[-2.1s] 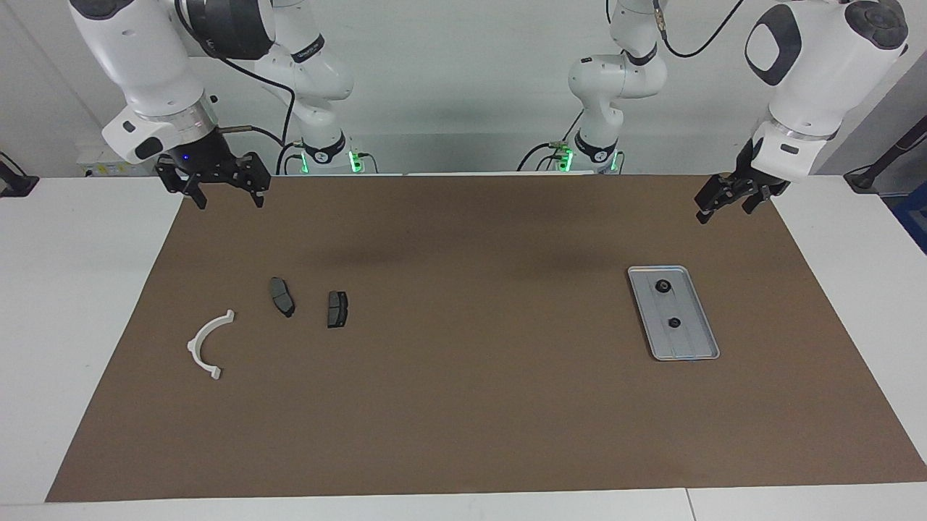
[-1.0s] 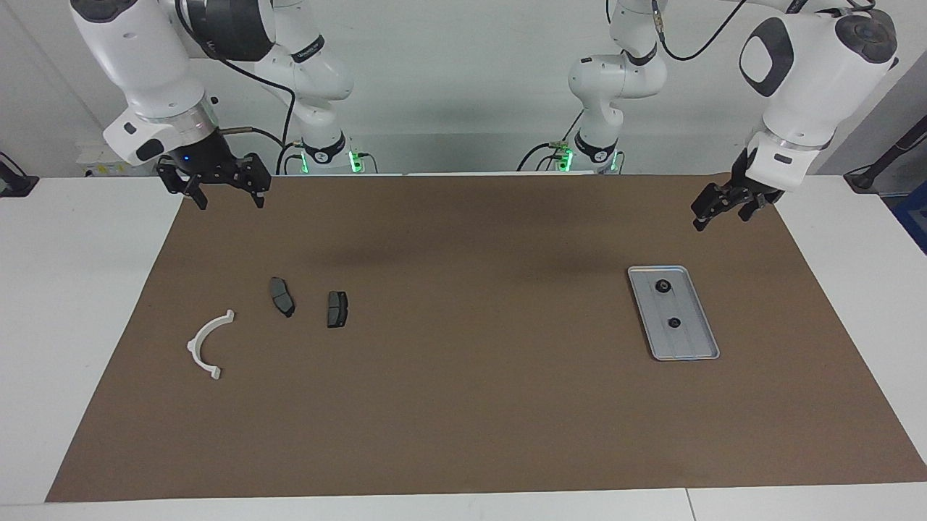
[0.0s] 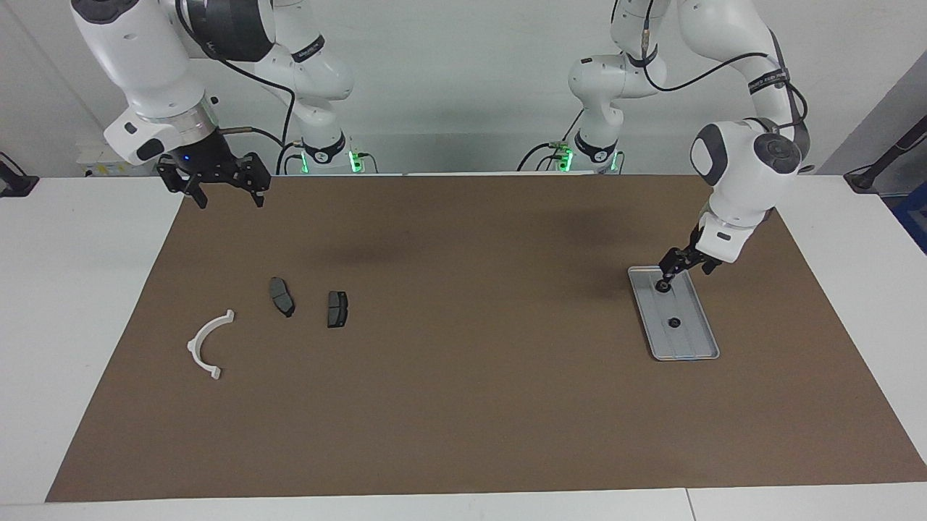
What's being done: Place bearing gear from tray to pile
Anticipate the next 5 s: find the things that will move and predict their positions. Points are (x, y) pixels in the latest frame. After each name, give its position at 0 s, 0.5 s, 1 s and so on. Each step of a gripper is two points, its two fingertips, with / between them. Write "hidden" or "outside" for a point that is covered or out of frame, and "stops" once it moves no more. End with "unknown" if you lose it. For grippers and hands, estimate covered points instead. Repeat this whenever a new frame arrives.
larger black bearing gear: (663, 287) (663, 287) (663, 287) (663, 287) (662, 288) (622, 292) (521, 297) (467, 303) stops
robot's left gripper: (663, 282)/(699, 275) (659, 283)/(691, 277) (655, 289)/(684, 284) (654, 288)/(682, 284) (658, 288)/(671, 286) (635, 297)/(648, 293) (517, 297)/(529, 292) (467, 307)/(479, 300) (463, 310)/(475, 304) (467, 312)/(485, 301) (545, 319)/(578, 298)
robot's right gripper: (206, 204)/(258, 203) (206, 204)/(258, 203) (205, 204)/(257, 203) (206, 204)/(258, 204) (206, 203)/(258, 203) (206, 203)/(258, 202) (205, 203)/(257, 202) (181, 213)/(233, 211) (183, 211)/(235, 209) (187, 218)/(238, 215) (225, 269)/(276, 265)

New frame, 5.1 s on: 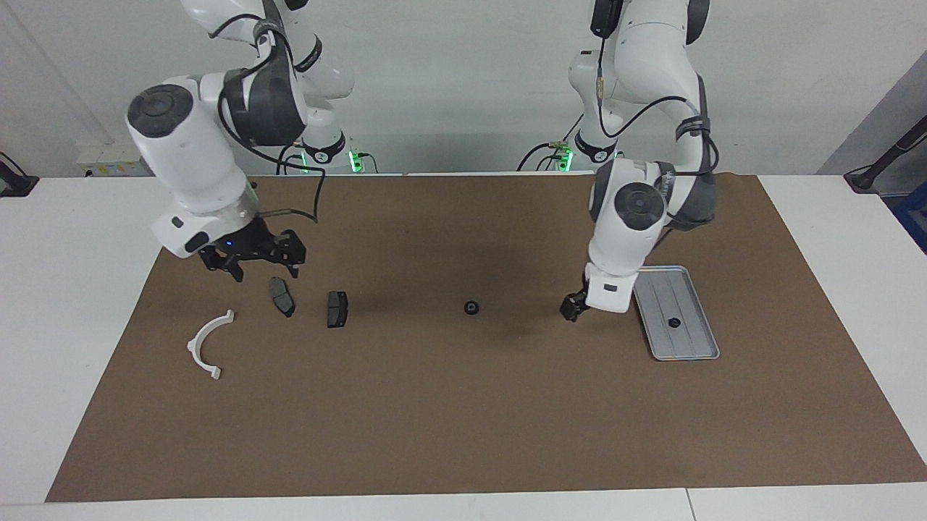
larger black bearing gear: (471, 307) (471, 307) (471, 307) (471, 307) (471, 307) (471, 307) (470, 307) (434, 313) (317, 329) (251, 343) (258, 348)
smaller black bearing gear: (674, 321) (674, 321) (674, 321) (674, 321) (674, 321) (674, 321) (674, 321) (667, 322) (594, 316) (506, 312) (470, 316)
robot's left gripper: (581, 317)/(615, 298) (661, 320)/(694, 309) (669, 323)/(694, 317) (671, 323)/(694, 318) (670, 324)/(693, 319) (669, 324)/(691, 320) (673, 325)/(684, 323) (666, 326)/(675, 324) (576, 321)/(584, 316) (480, 308)/(488, 304) (470, 318)/(478, 313)
robot's right gripper: (262, 282)/(312, 279) (402, 279)/(448, 280) (454, 290)/(496, 289) (461, 301)/(500, 298) (460, 304)/(498, 301) (456, 306)/(493, 302) (464, 307)/(478, 305) (411, 314)/(426, 313) (251, 334)/(269, 331) (251, 344)/(267, 340) (249, 348)/(265, 344)

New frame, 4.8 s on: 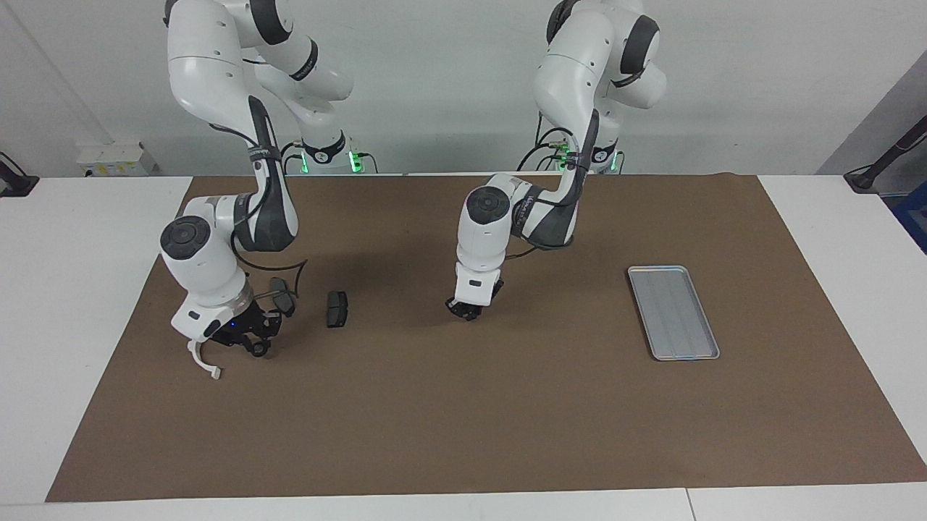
smaller black bearing gear: (469, 316) (472, 317) (474, 316) (474, 316) (474, 316) (474, 316) (474, 316) (474, 316) (474, 316) (457, 318) (397, 328)
robot's left gripper: (469, 316)/(476, 312) (471, 318)/(479, 314) (473, 320)/(495, 306) (629, 275)/(664, 254) (715, 187)/(755, 174) (714, 206)/(755, 196) (721, 216)/(762, 206) (722, 221)/(763, 210) (719, 216)/(761, 206) stops
robot's right gripper: (250, 348)/(266, 344) (251, 346)/(268, 342) (237, 344)/(282, 334) (310, 317)/(357, 309) (440, 287)/(483, 282) (457, 305)/(497, 300) (456, 313)/(495, 308) (455, 316)/(493, 311) (459, 318)/(487, 314) (462, 318)/(472, 317) (380, 332)/(391, 330)

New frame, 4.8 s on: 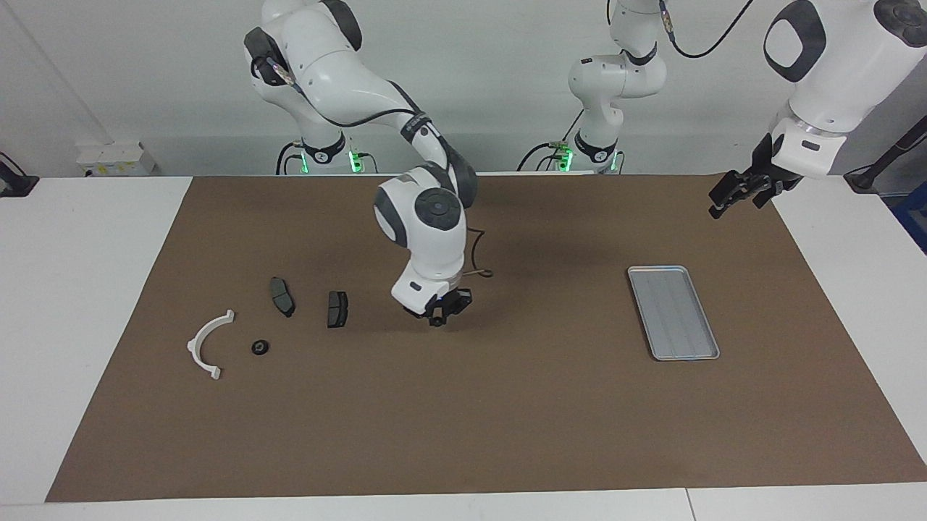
smaller black bearing gear: (437, 321) (336, 339) (297, 343) stops
robot's right gripper: (429, 323)/(439, 322) (305, 342)/(316, 339) (293, 344)/(303, 341) (291, 342)/(301, 339) (289, 343)/(305, 338) (259, 339)/(304, 328) (177, 276)/(234, 271) (171, 193)/(227, 192) (207, 194)/(261, 193) (244, 191)/(297, 187) (238, 192)/(291, 188)

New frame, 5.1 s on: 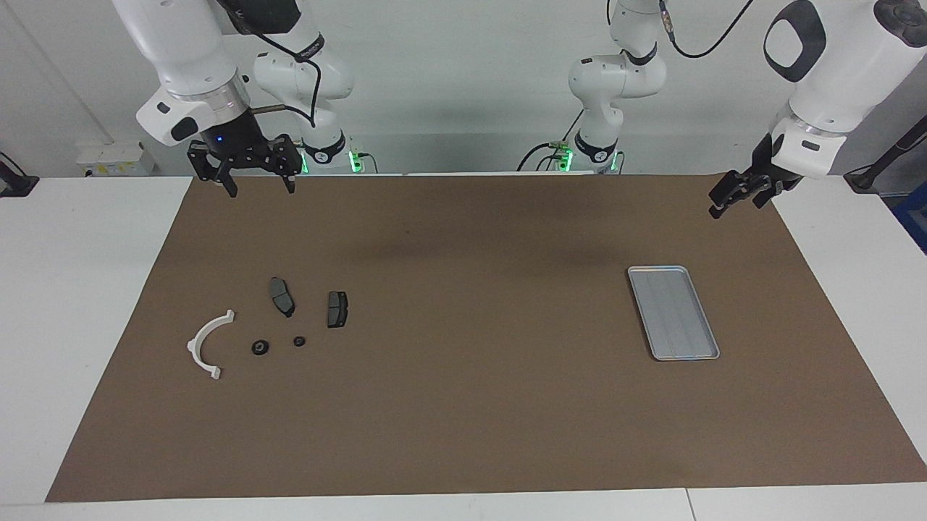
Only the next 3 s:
robot's right gripper: (236, 193)/(289, 189) (235, 196)/(289, 192) (229, 197)/(283, 194) (224, 197)/(278, 194) (226, 197)/(279, 196) (198, 194)/(250, 197) (192, 191)/(244, 195)

